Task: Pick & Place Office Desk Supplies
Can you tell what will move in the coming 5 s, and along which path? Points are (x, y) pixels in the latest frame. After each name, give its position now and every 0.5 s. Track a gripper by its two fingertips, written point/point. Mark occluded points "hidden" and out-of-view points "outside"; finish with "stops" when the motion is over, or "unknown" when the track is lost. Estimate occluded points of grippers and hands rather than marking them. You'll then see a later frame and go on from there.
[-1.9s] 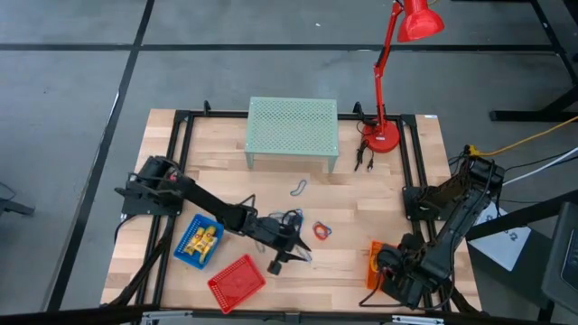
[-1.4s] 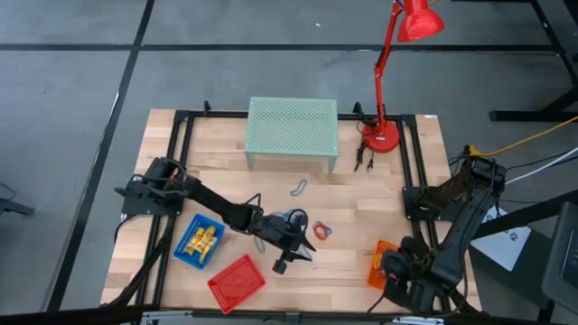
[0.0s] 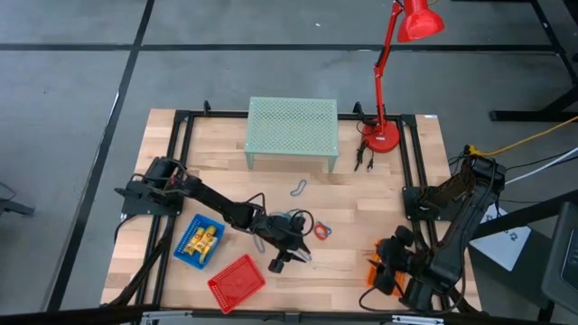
red hair tie: (321, 232) hidden hidden hidden hidden hidden (335, 243) (346, 240) (356, 238) (356, 246) (348, 261)
robot's left gripper: (311, 242)/(309, 250) (324, 236)/(322, 243) (322, 221)/(321, 229) (323, 219)/(322, 226) (320, 212)/(319, 219) (315, 228)/(315, 233) (329, 254)/(328, 255) (332, 246)/(332, 247) (346, 250)/(346, 250) (354, 263)/(354, 263) (333, 285)/(333, 286)
robot's right gripper: (369, 260)/(376, 246) (363, 256)/(370, 242) (363, 256)/(370, 242) (363, 256)/(370, 242) (363, 256)/(370, 242) (363, 257)/(369, 243) (362, 258)/(369, 244) (362, 258)/(368, 244) (363, 265)/(368, 247) (364, 269)/(368, 252) (359, 275)/(362, 257)

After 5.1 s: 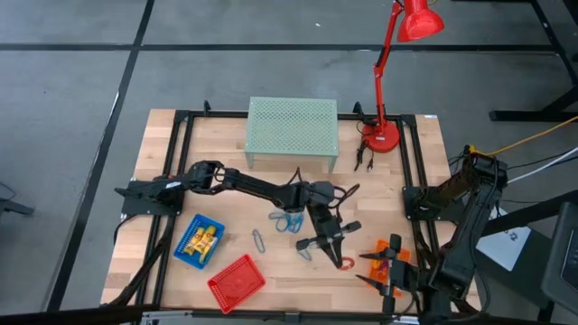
red hair tie: (347, 264) (347, 263) (347, 263) (350, 262) (360, 261) (370, 260) (378, 262) (386, 272) hidden hidden hidden
robot's left gripper: (335, 283)/(335, 283) (337, 280)/(336, 280) (337, 280)/(336, 280) (349, 262)/(342, 266) (350, 238)/(341, 244) (332, 222)/(324, 230) (282, 208)/(277, 220) (274, 217)/(271, 229) (276, 226)/(272, 237) (273, 222)/(271, 233) (256, 227)/(254, 237)
robot's right gripper: (356, 274)/(359, 256) (348, 273)/(351, 255) (350, 264)/(350, 263) (350, 265)/(350, 264) (355, 264)/(355, 263) (376, 259)/(376, 258) (381, 256)/(381, 256) (393, 275)/(393, 275) (390, 272)/(391, 270) (381, 273)/(387, 263) (356, 263)/(360, 251)

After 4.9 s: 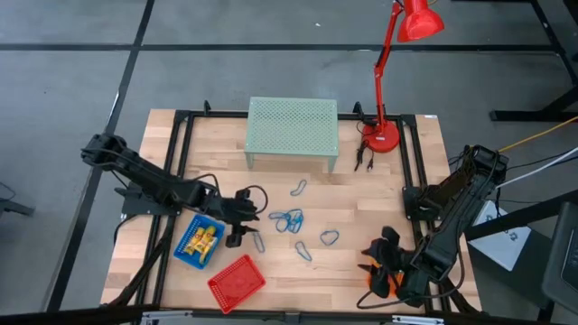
blue rubber band: (258, 241) (258, 241) (258, 241) (260, 241) (264, 242) (267, 249) (254, 268) (253, 275) (254, 278) (255, 281) (255, 284)
robot's left gripper: (259, 224)/(257, 234) (250, 232)/(248, 242) (253, 227)/(250, 236) (255, 232)/(253, 240) (262, 239)/(262, 240) (263, 237)/(263, 237) (249, 264)/(249, 264) (244, 271)/(244, 271) (246, 273)/(246, 273) (246, 276)/(246, 276) (247, 278)/(247, 278)
robot's right gripper: (358, 265)/(362, 253) (354, 258)/(357, 246) (353, 258)/(357, 245) (353, 257)/(357, 245) (354, 258)/(357, 245) (358, 255)/(362, 241) (374, 278)/(374, 262) (390, 277)/(390, 261) (386, 285)/(385, 268) (375, 317)/(363, 302) (390, 270)/(379, 258)

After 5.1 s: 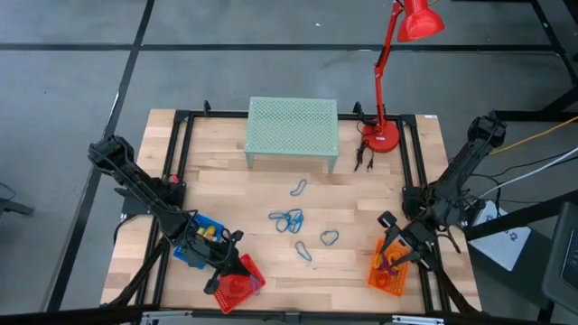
blue rubber band: (255, 284) (247, 288) (250, 288) (250, 289) (248, 289) (244, 284) (248, 275) stops
red plastic basket: (237, 283) (237, 283) (237, 283) (237, 283) (236, 283) (232, 280) (233, 272) stops
robot's left gripper: (246, 279)/(246, 279) (238, 284)/(238, 284) (240, 288)/(240, 288) (243, 291)/(243, 291) (241, 292)/(241, 292) (238, 284)/(238, 284) (249, 275)/(248, 278) (248, 273)/(245, 283) (267, 229)/(266, 238) (268, 218)/(268, 226) (272, 214)/(272, 222)
robot's right gripper: (390, 268)/(379, 256) (389, 261)/(379, 250) (385, 261)/(376, 250) (385, 244)/(378, 231) (401, 251)/(391, 240) stops

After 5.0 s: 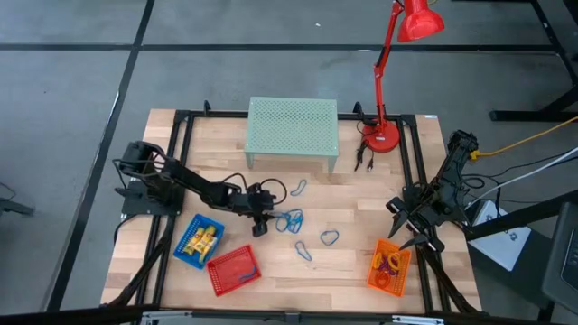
blue rubber band: (279, 216) (277, 216) (271, 219) (265, 221) (254, 257) (246, 266) (244, 269) stops
robot's left gripper: (272, 213)/(272, 221) (270, 222)/(270, 224) (260, 225)/(260, 225) (256, 223)/(256, 223) (239, 263)/(239, 263) (232, 269)/(232, 269) (238, 266)/(238, 275) (257, 241)/(256, 252) (272, 216)/(272, 225) (280, 215)/(279, 224) (281, 211)/(279, 220)

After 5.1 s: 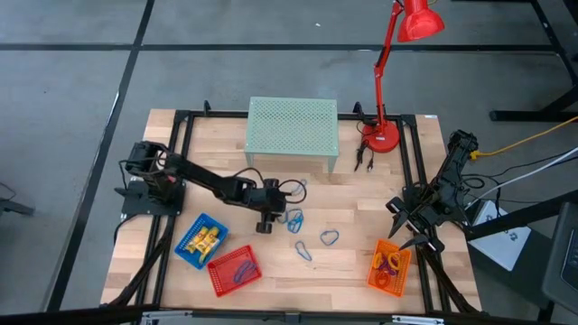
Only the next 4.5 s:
blue rubber band: (281, 214) (282, 215) (272, 218) (257, 235) (244, 263) stops
robot's left gripper: (281, 210)/(279, 219) (282, 211)/(281, 217) (270, 216)/(270, 216) (255, 230)/(255, 230) (240, 263)/(240, 263) (239, 267)/(239, 268) (243, 259)/(242, 268) (265, 229)/(264, 239) (285, 201)/(286, 210) (292, 192)/(294, 201)

